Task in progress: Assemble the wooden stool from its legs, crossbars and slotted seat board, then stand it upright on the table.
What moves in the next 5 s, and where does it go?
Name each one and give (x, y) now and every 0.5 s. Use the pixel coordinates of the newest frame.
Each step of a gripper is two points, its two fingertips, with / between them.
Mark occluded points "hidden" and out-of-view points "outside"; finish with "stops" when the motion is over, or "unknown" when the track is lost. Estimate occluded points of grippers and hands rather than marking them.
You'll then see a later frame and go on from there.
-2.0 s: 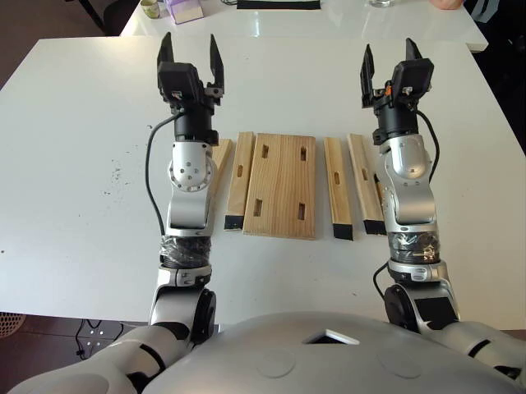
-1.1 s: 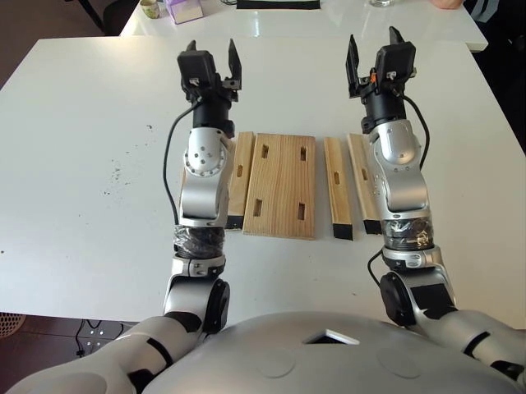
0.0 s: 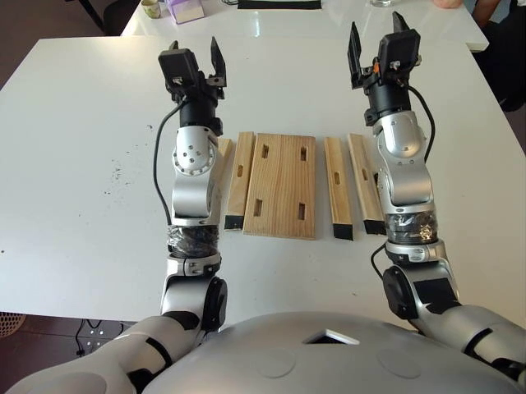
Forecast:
short wooden crossbar: hidden (189, 181) (189, 181) (189, 181) (189, 181) (189, 181) (184, 183) (196, 100) (249, 20) (291, 55) (302, 74)
left gripper: (176, 40)/(214, 36) (159, 38)/(193, 34) (159, 138)/(183, 144) (169, 163)/(192, 168) (178, 164)/(200, 171) (180, 178)/(199, 184) (170, 193)/(184, 198) (186, 123)/(196, 127) (236, 40)/(252, 48) (271, 96)/(283, 112) (277, 116)/(288, 134)
right gripper: (353, 21)/(394, 12) (364, 16)/(407, 7) (412, 48)/(455, 48) (414, 59)/(456, 61) (415, 67)/(455, 70) (420, 75)/(459, 81) (427, 89)/(466, 97) (424, 75)/(462, 82) (337, 16)/(355, 9) (299, 35)/(297, 15) (296, 62)/(291, 42)

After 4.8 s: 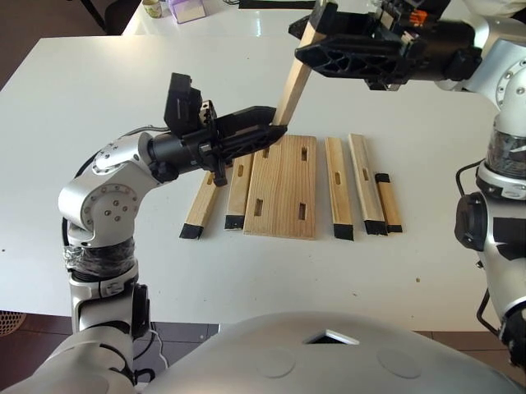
short wooden crossbar: (301, 67) (305, 85) (352, 128) (379, 157) (380, 163) (383, 160) (385, 154) (390, 160) (386, 154) (388, 151) (391, 152)
left gripper: (276, 110)/(288, 128) (279, 124)/(288, 143) (231, 95)/(245, 98) (202, 80)/(217, 73) (202, 85)/(217, 79) (207, 89)/(223, 84) (211, 94)/(227, 89) (210, 96)/(224, 91) (201, 98)/(216, 94) (205, 101)/(219, 96) (206, 99)/(222, 94)
right gripper: (294, 53)/(288, 30) (298, 76)/(295, 60) (345, 126)/(345, 111) (373, 159)/(374, 144) (375, 163)/(377, 148) (379, 159)/(382, 145) (380, 153)/(384, 140) (374, 179)/(381, 166) (386, 173)/(395, 154) (374, 85)/(390, 63) (381, 74)/(399, 57)

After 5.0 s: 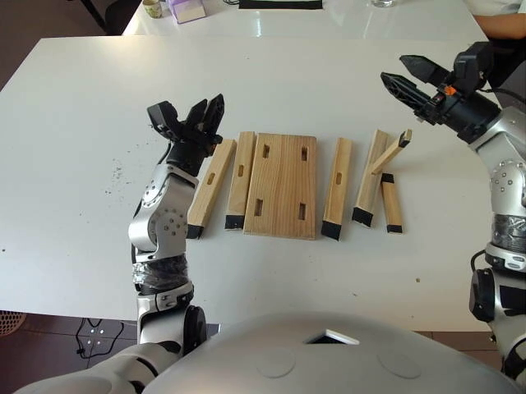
short wooden crossbar: (391, 152) (392, 151) (392, 150) (390, 150) (389, 149) (389, 147) (391, 137) (392, 129) hidden hidden (358, 17)
pale slotted wooden leg: (372, 177) (372, 177) (372, 177) (370, 176) (370, 176) (371, 173) (375, 160) (375, 115) (358, 11) (339, 36) (318, 73)
short wooden crossbar: (390, 202) (390, 202) (390, 202) (390, 202) (390, 202) (392, 202) (399, 202) (405, 203) stops
left gripper: (206, 99)/(222, 94) (197, 100)/(212, 94) (187, 100)/(202, 94) (180, 111)/(195, 104) (182, 115)/(197, 107) (187, 111)/(202, 104) (182, 107)/(197, 98) (185, 77)/(200, 70) (225, 0)/(248, 0) (261, 0)/(288, 0) (275, 0)/(299, 0)
right gripper: (381, 74)/(399, 57) (360, 133)/(374, 113) (340, 193)/(349, 169) (354, 195)/(372, 185) (359, 188)/(382, 185) (356, 184)/(377, 181) (368, 181)/(386, 178) (371, 142)/(387, 139) (357, 39)/(367, 28) (356, 79)/(360, 53) (351, 127)/(355, 98)

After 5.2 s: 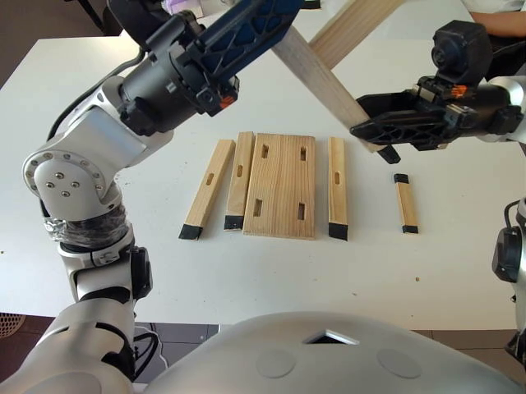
short wooden crossbar: (358, 20) (302, 44) (261, 143) (275, 157) (280, 167) (282, 176) (284, 185) (295, 185) stops
slotted wooden seat board: (281, 185) (281, 185) (281, 185) (281, 185) (281, 187) (281, 189) (281, 190) (291, 183) stops
pale slotted wooden leg: (316, 76) (238, 64) (201, 131) (217, 148) (223, 158) (227, 166) (231, 173) (242, 176) (245, 179) stops
left gripper: (279, 0)/(304, 0) (246, 29)/(259, 44) (224, 114)/(227, 140) (240, 131)/(242, 156) (246, 141)/(247, 166) (250, 150)/(250, 175) (254, 158)/(252, 184) (262, 165)/(261, 192) (239, 187)/(238, 216) (212, 196)/(218, 220) (194, 189)/(212, 203)
right gripper: (349, 130)/(353, 101) (380, 110)/(391, 88) (419, 90)/(441, 75) (410, 89)/(432, 73) (405, 90)/(426, 74) (402, 91)/(422, 76) (398, 93)/(417, 78) (390, 104)/(409, 91) (401, 116)/(422, 107) (408, 127)/(430, 120) (404, 135)/(426, 131)

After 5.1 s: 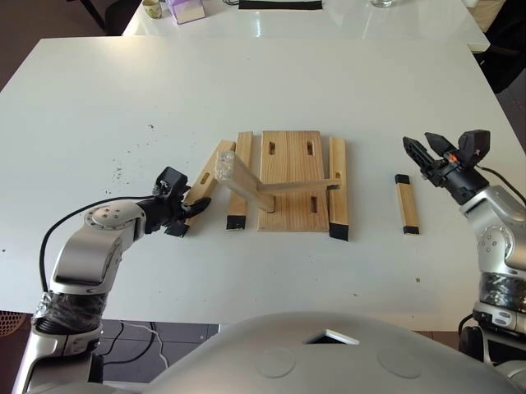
short wooden crossbar: (298, 186) (298, 186) (298, 186) (298, 186) (298, 186) (298, 186) (298, 186) (298, 186) (298, 186) (302, 184) (306, 174)
slotted wooden leg: (201, 188) (187, 153) (210, 76) (259, 13) (284, 43) (307, 69) (342, 98) (370, 128) (373, 160) (377, 166) (371, 162)
pale slotted wooden leg: (243, 181) (243, 181) (243, 181) (243, 181) (243, 181) (243, 181) (243, 181) (243, 181) (243, 181) (248, 180) (254, 172)
left gripper: (191, 188)/(210, 199) (173, 168)/(191, 175) (197, 87)/(217, 101) (245, 14)/(266, 43) (253, 56)/(272, 94) (237, 79)/(254, 107) (189, 83)/(209, 92) (151, 91)/(172, 85) (148, 115)/(166, 105) (150, 125)/(167, 115) (169, 127)/(188, 119)
right gripper: (404, 137)/(425, 133) (414, 114)/(439, 111) (389, 53)/(412, 52) (345, 0)/(360, 0) (343, 0)/(348, 0) (342, 22)/(345, 17) (351, 78)/(353, 61) (359, 129)/(360, 102) (362, 163)/(361, 135) (366, 170)/(364, 142) (357, 169)/(354, 142)

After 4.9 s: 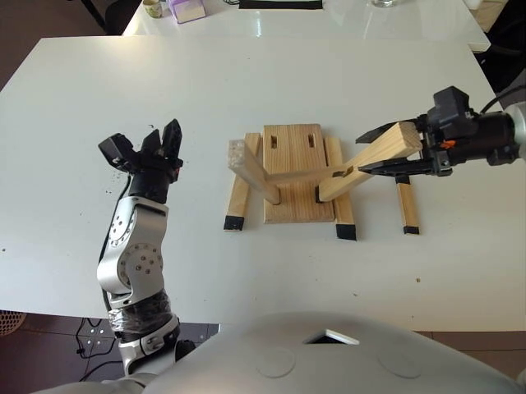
short wooden crossbar: (306, 175) (307, 172) (309, 171) (308, 168) (305, 161) (301, 156) (297, 153) (295, 148) (292, 144) (295, 146) (298, 149)
slotted wooden leg: (372, 162) (367, 163) (367, 160) (365, 158) (361, 154) (357, 152) (352, 150) (348, 142) (343, 134) (345, 136) (348, 137)
slotted wooden seat board: (296, 174) (298, 172) (300, 172) (300, 170) (300, 165) (298, 162) (297, 159) (293, 154) (289, 149) (290, 151) (291, 153)
pale slotted wooden leg: (254, 172) (254, 168) (257, 167) (257, 164) (256, 156) (253, 149) (250, 144) (247, 138) (244, 132) (248, 135) (252, 138)
left gripper: (158, 129)/(176, 119) (212, 118)/(238, 117) (214, 0)/(267, 0) (304, 94)/(322, 97) (299, 112)/(315, 116) (287, 130)/(304, 143) (275, 118)/(294, 130) (234, 59)/(264, 65) (193, 0)/(234, 0) (161, 46)/(188, 45) (128, 92)/(142, 90)
right gripper: (358, 169)/(355, 141) (353, 171)/(350, 144) (353, 166)/(351, 140) (351, 163)/(349, 138) (346, 158)/(345, 133) (342, 155)/(341, 130) (337, 153)/(338, 128) (332, 145)/(333, 121) (326, 138)/(328, 113) (330, 141)/(330, 116) (333, 143)/(333, 119)

